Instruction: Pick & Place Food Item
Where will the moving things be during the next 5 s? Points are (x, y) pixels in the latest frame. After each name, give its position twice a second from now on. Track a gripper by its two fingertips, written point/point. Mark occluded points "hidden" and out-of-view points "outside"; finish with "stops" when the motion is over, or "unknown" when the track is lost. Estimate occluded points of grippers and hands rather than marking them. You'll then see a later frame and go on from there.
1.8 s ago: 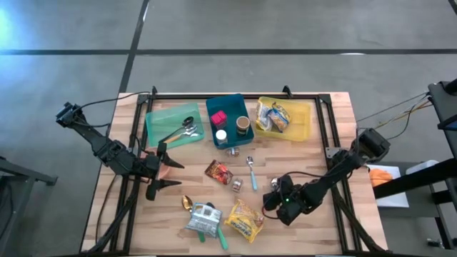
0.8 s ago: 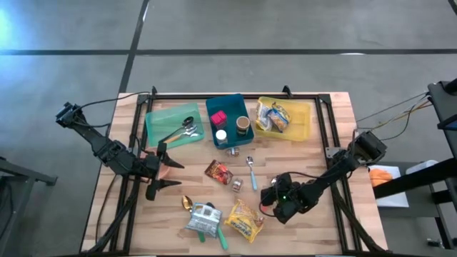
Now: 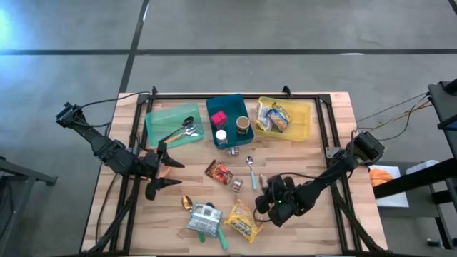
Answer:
red-handled spoon: (264, 191) (254, 183) (247, 180) (231, 183) (216, 188) (211, 189) (207, 189) (204, 189) (202, 183) (200, 176) (176, 141)
robot's left gripper: (185, 167)/(182, 182) (188, 169)/(185, 184) (210, 181)/(207, 196) (211, 183)/(207, 199) (210, 185)/(204, 202) (211, 186)/(205, 203) (216, 189)/(211, 203) (213, 196)/(213, 196) (214, 194)/(214, 194) (207, 183)/(207, 183) (182, 148)/(182, 148)
robot's right gripper: (262, 189)/(262, 189) (251, 180)/(251, 180) (249, 173)/(249, 173) (227, 183)/(227, 183) (212, 188)/(212, 188) (203, 189)/(203, 189) (199, 192)/(199, 192) (199, 192)/(199, 191) (198, 185)/(198, 180) (202, 186)/(203, 172) (213, 186)/(217, 175)

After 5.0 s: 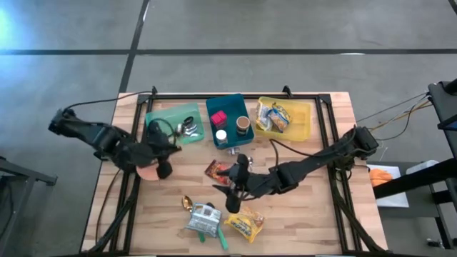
red-handled spoon: (176, 141) (172, 111) (174, 119) (175, 127) (176, 131) (176, 132) stops
robot's left gripper: (182, 148)/(182, 148) (171, 123)/(171, 123) (167, 121)/(167, 121) (162, 131)/(162, 131) (164, 134)/(164, 134) (167, 133)/(167, 133) (169, 138)/(169, 138) (167, 139)/(167, 140) (163, 133)/(166, 140) (163, 131)/(167, 138) (161, 129)/(163, 133)
robot's right gripper: (213, 186)/(217, 175) (226, 210)/(228, 198) (232, 211)/(235, 199) stops

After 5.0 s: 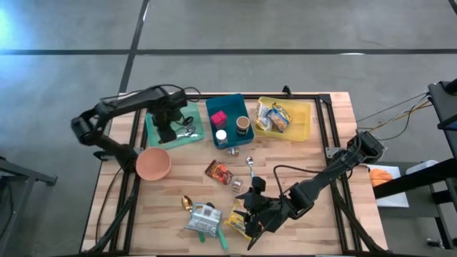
yellow snack bag: (244, 221) (244, 221) (244, 221) (244, 221) (244, 220) (244, 219) (242, 219) (245, 220) (251, 188) (261, 158) (278, 121)
robot's left gripper: (161, 129)/(163, 133) (169, 135)/(171, 139) (189, 155)/(190, 160) (191, 156)/(192, 160) (191, 156)/(192, 160) (189, 157)/(190, 161) (195, 158)/(196, 163) (200, 164)/(200, 169) (200, 168)/(201, 173) (201, 172)/(201, 178) (196, 168)/(196, 173)
robot's right gripper: (234, 211)/(236, 199) (238, 217)/(239, 205) (253, 232)/(250, 220) (259, 246)/(254, 236) (253, 245)/(247, 237) (251, 238)/(250, 237) (248, 235)/(248, 235) (250, 224)/(250, 223) (258, 194)/(258, 193) (266, 151)/(266, 151) (285, 110)/(285, 109)

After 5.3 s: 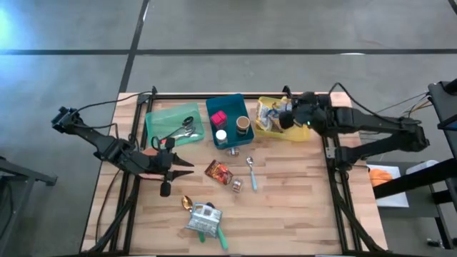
yellow snack bag: (287, 112) (289, 116) (292, 120) stops
robot's left gripper: (194, 166)/(194, 172) (193, 156)/(194, 161) (192, 149)/(193, 154) stops
robot's right gripper: (290, 102)/(291, 102) (297, 98)/(297, 98) (296, 99)/(296, 99) (294, 101)/(294, 101) (291, 106)/(291, 106) (285, 118)/(285, 118) (270, 146)/(270, 145) (260, 168)/(260, 168) (248, 182)/(248, 182) (240, 199)/(241, 189) (242, 202)/(238, 191)

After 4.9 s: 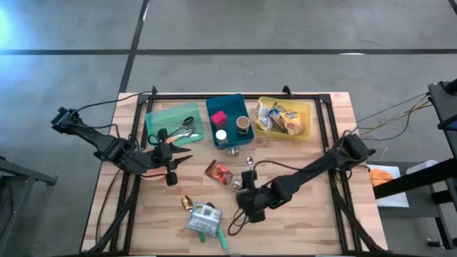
small glass spice shaker: (236, 185) hidden hidden hidden hidden (236, 185) (236, 185) (236, 185) hidden hidden (233, 201)
robot's left gripper: (191, 150)/(193, 155) (191, 150)/(193, 155) (191, 150)/(193, 155) (191, 150)/(193, 155) (191, 150)/(193, 155) (191, 150)/(193, 155) (191, 150)/(193, 155) (191, 150)/(193, 155) (191, 150)/(193, 155) (192, 152)/(193, 157) (194, 162)/(195, 167)
robot's right gripper: (241, 201)/(239, 190) (233, 194)/(228, 186) (227, 197)/(227, 187) (228, 193)/(235, 185) (230, 187)/(239, 183) (234, 183)/(243, 183) (234, 184)/(243, 185) (233, 184)/(242, 184) (234, 186)/(241, 185) (231, 192)/(238, 188) (231, 205)/(236, 197)

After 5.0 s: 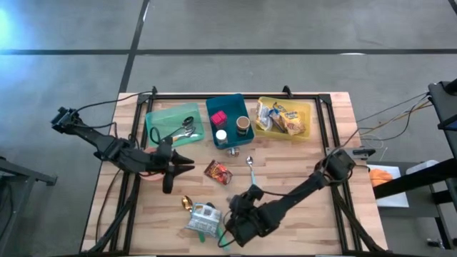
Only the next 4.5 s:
small glass spice shaker: (233, 201) (231, 197) (225, 192) (223, 192) (223, 193) (221, 190) (219, 189) stops
robot's left gripper: (194, 162)/(195, 167) (196, 160)/(196, 163) (201, 176)/(201, 179) (202, 177)/(202, 182) (209, 186)/(208, 197) (213, 180)/(213, 195) (218, 179)/(219, 193) (218, 184)/(218, 193) (218, 187)/(216, 197) (217, 187)/(216, 197)
robot's right gripper: (231, 205)/(236, 197) (228, 200)/(232, 191) (220, 194)/(224, 184) (221, 194)/(225, 185) (220, 196)/(224, 186) (219, 194)/(223, 185) (216, 191)/(219, 181) stops

